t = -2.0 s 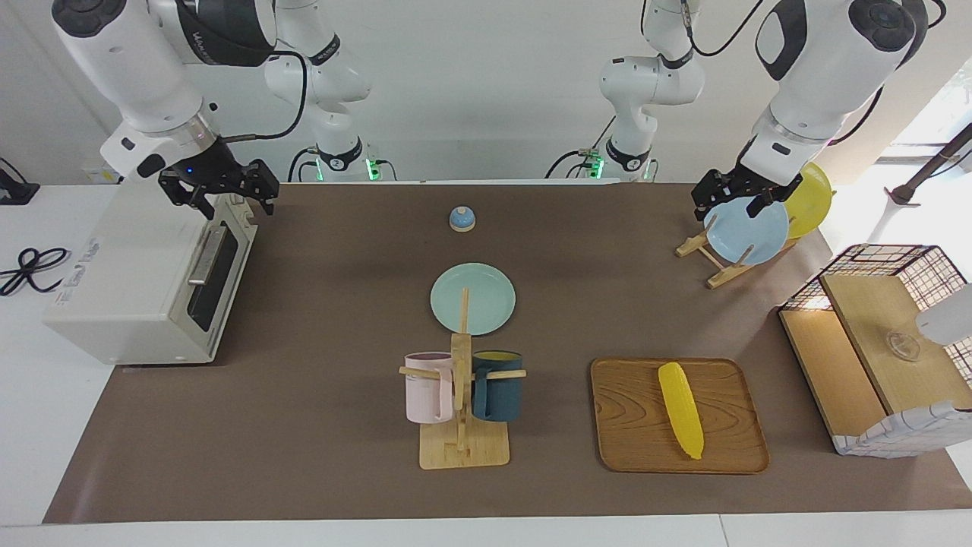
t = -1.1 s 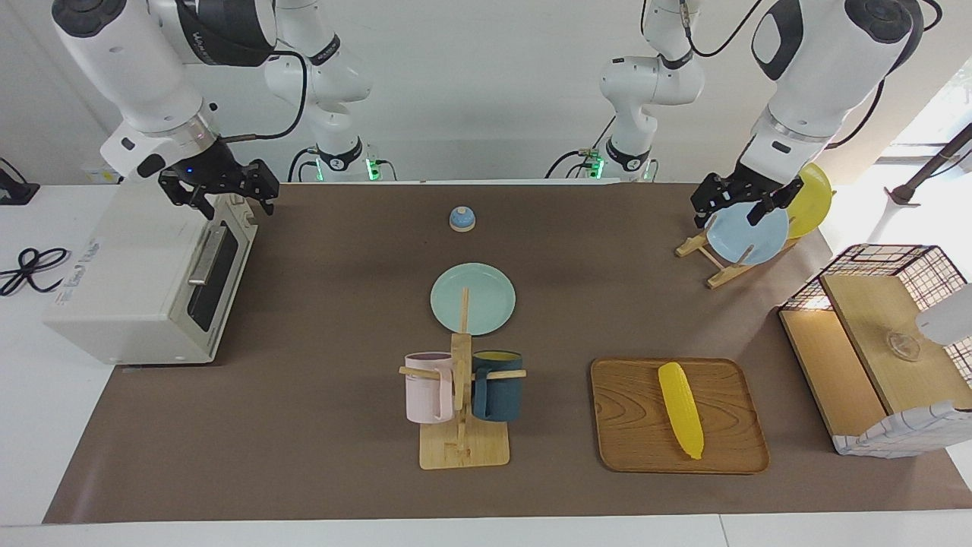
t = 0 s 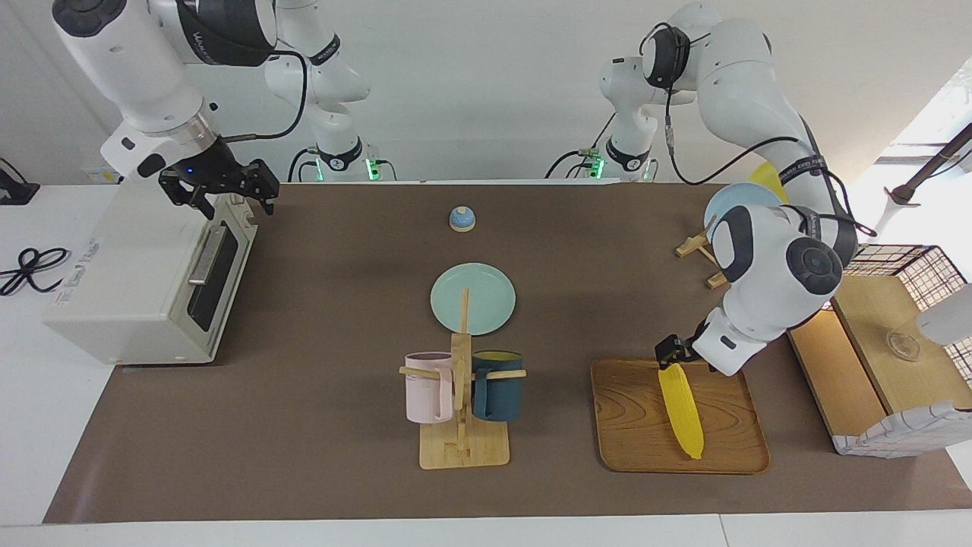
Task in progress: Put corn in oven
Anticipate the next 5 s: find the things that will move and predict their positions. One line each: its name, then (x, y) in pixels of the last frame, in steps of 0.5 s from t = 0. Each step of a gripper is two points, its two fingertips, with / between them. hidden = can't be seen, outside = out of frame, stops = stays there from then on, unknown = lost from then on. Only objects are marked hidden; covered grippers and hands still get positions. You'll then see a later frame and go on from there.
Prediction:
yellow corn cob: (680, 409) (680, 409) (680, 409) (680, 409) (679, 407) (670, 352) (597, 299) (514, 288) (482, 293) (475, 295) (472, 295)
oven door with glass window: (220, 278) (220, 278) (220, 278) (220, 278) (220, 278) (220, 278) (220, 278) (220, 278) (233, 281) (249, 289) (260, 297)
robot's left gripper: (666, 368)/(712, 369) (673, 400)/(719, 402) (666, 407)/(711, 410) (669, 409)/(705, 412) (667, 409)/(694, 412) (668, 364)/(695, 364) (584, 304)/(611, 302) (498, 286)/(523, 287) (468, 291)/(491, 294) (461, 296)/(484, 299) (459, 292)/(497, 298)
robot's right gripper: (213, 215)/(268, 211) (213, 218)/(268, 214) (216, 223)/(268, 219) (247, 225)/(254, 224) (224, 241)/(225, 241) (208, 249)/(209, 249) (206, 251)/(206, 251) (207, 253)/(207, 253) (250, 263)/(251, 263) (285, 282)/(285, 282) (306, 301)/(307, 301)

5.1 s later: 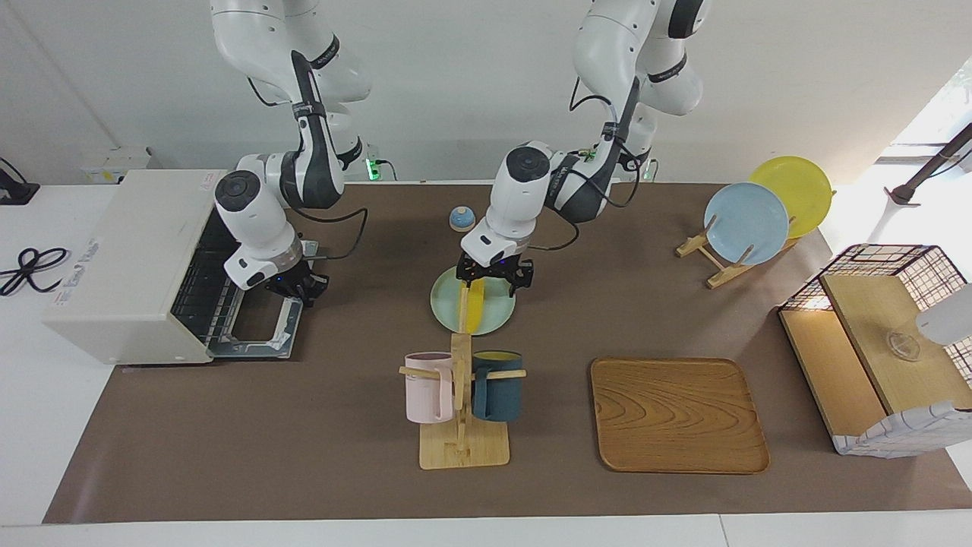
yellow corn cob: (471, 295) (471, 295) (471, 295) (471, 295) (471, 295) (471, 295) (455, 291) (405, 276) (307, 267) (230, 271) (200, 279)
pale green plate: (472, 298) (472, 298) (472, 298) (472, 298) (472, 298) (472, 298) (460, 294) (415, 279) (320, 269) (245, 272) (215, 281)
robot's left gripper: (470, 292)/(510, 297) (577, 292)/(620, 292) (661, 292)/(706, 289) (686, 252)/(735, 251) (690, 228)/(739, 226) (694, 226)/(744, 227) (697, 223)/(747, 224) (694, 223)/(743, 224) (694, 221)/(743, 222) (700, 222)/(749, 222) (703, 221)/(752, 221)
robot's right gripper: (309, 305)/(309, 305) (311, 306)/(312, 306) (371, 294)/(374, 294) (459, 270)/(480, 269) (511, 293)/(534, 293) (507, 299)/(525, 299) (499, 294)/(501, 294) (461, 279)/(462, 279) (358, 264)/(359, 264) (281, 271)/(282, 272) (256, 278)/(257, 278)

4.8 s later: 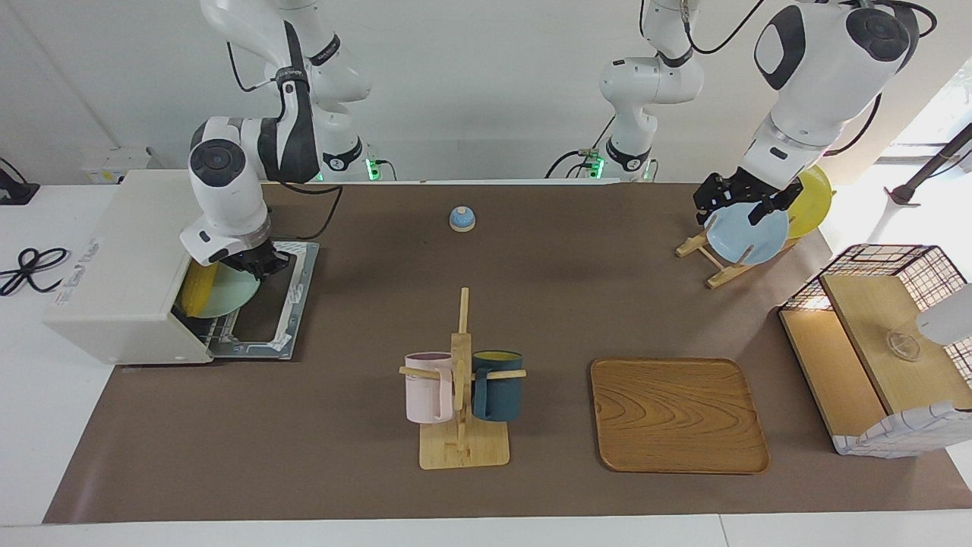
yellow corn cob: (200, 280) (199, 278) (219, 273) (222, 272) (225, 270) (225, 270) (225, 270) (225, 270) (225, 270) (215, 268) (192, 269)
pale green plate: (217, 281) (211, 281) (212, 279) (215, 278) (217, 277) (217, 277) (217, 277) (217, 277) (217, 277) (208, 274) (184, 275)
oven door with glass window: (264, 299) (264, 299) (264, 299) (264, 299) (264, 299) (264, 299) (264, 299) (264, 299) (264, 299) (256, 294) (232, 283)
robot's right gripper: (260, 278)/(262, 278) (253, 279)/(254, 279) (249, 279)/(257, 280) (243, 277)/(260, 279) (253, 275)/(269, 276) (321, 299)/(321, 299) (318, 312)/(319, 312) (312, 311)/(312, 311) (307, 311)/(308, 311) (298, 301)/(299, 301) (248, 272)/(249, 272)

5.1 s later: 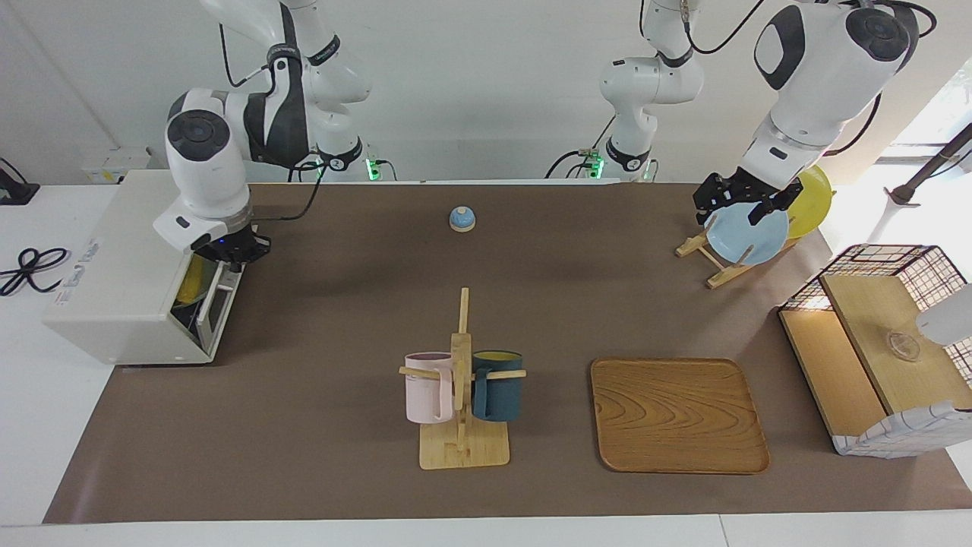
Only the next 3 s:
robot's right gripper: (237, 268)/(237, 268) (204, 259)/(206, 259) (226, 240)/(242, 239) (246, 226)/(296, 221) (256, 225)/(310, 220) (254, 224)/(309, 220) (245, 222)/(300, 219)

